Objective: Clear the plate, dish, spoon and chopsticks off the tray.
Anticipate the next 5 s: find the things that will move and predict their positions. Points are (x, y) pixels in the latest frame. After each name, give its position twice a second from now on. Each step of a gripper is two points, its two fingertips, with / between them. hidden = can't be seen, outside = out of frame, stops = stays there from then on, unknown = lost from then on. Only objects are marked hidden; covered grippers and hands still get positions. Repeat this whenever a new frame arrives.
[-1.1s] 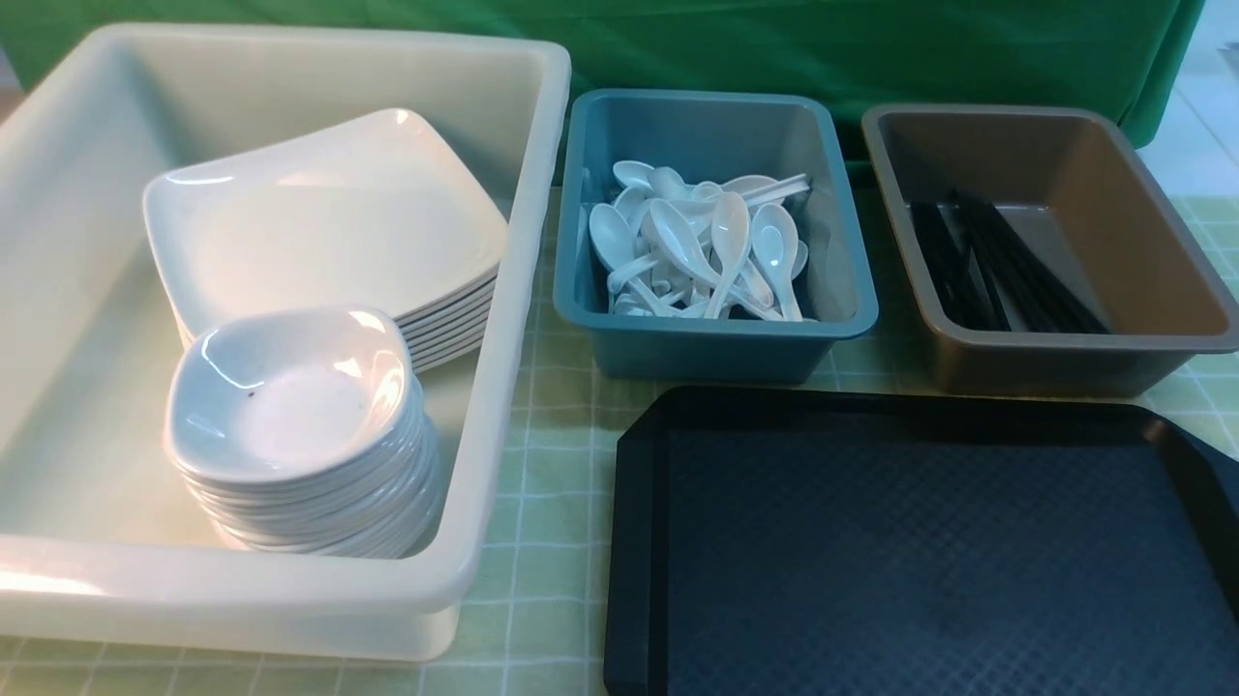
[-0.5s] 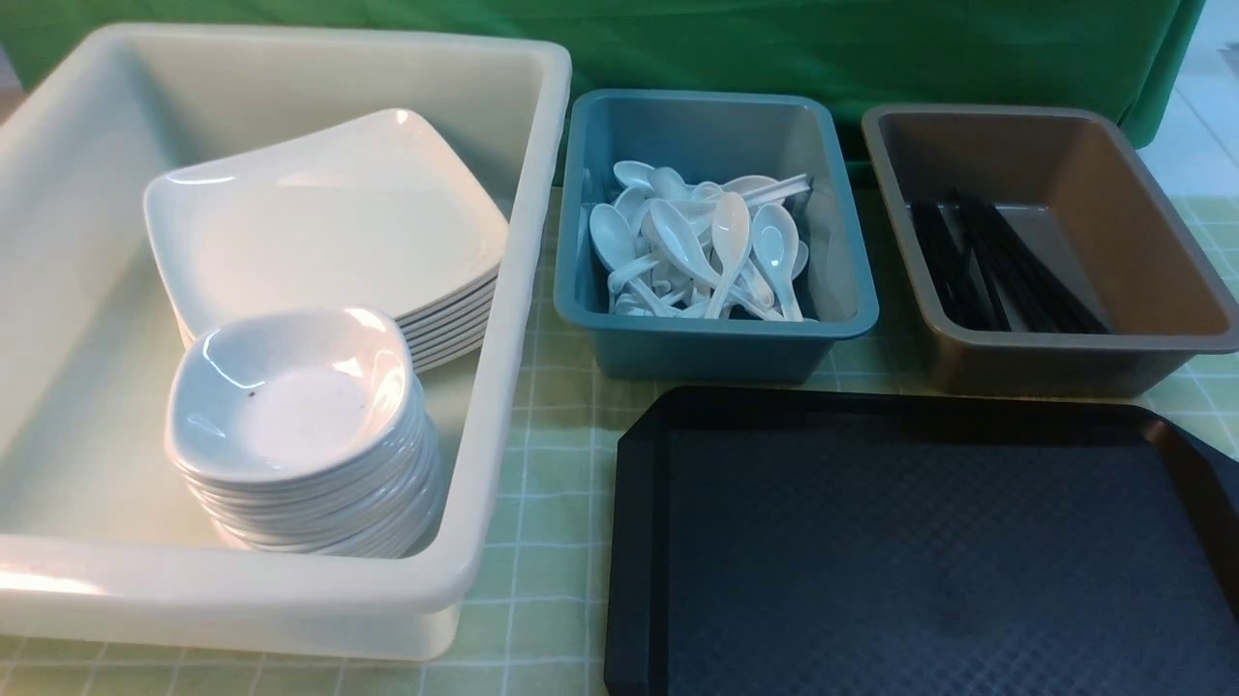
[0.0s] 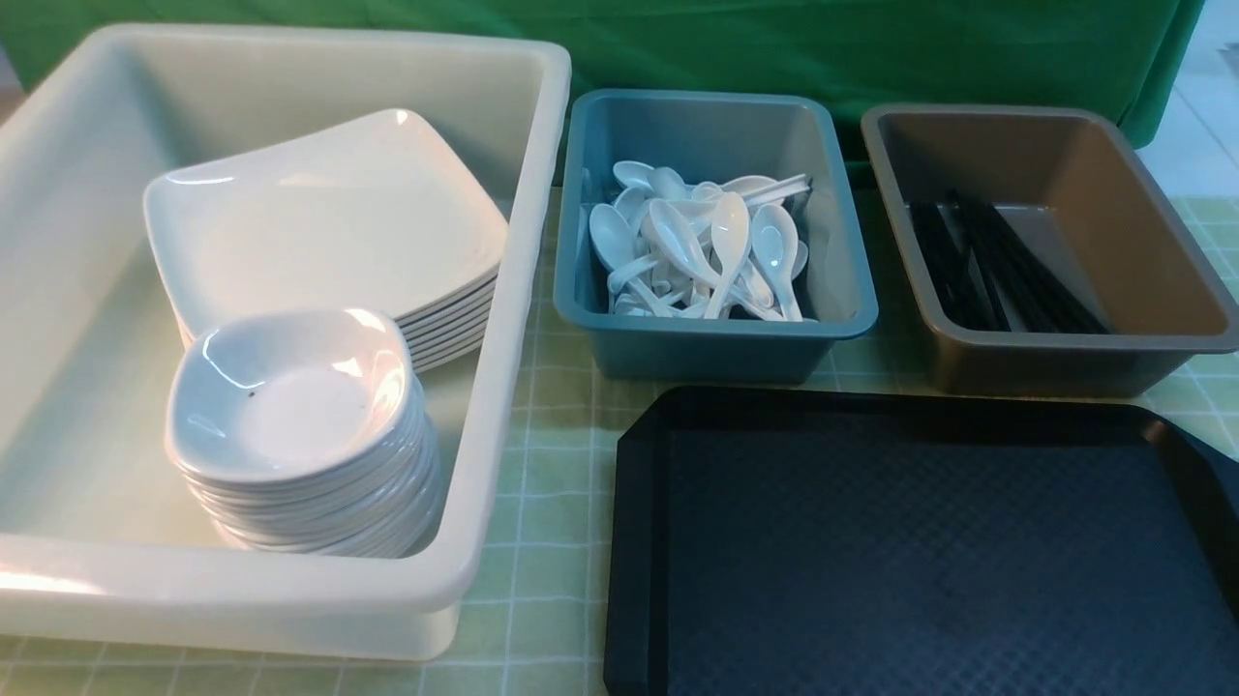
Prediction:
robot's left gripper: outside (88, 110)/(88, 110) (6, 232)/(6, 232) (23, 558)/(23, 558) outside outside outside outside (20, 630)/(20, 630) stops

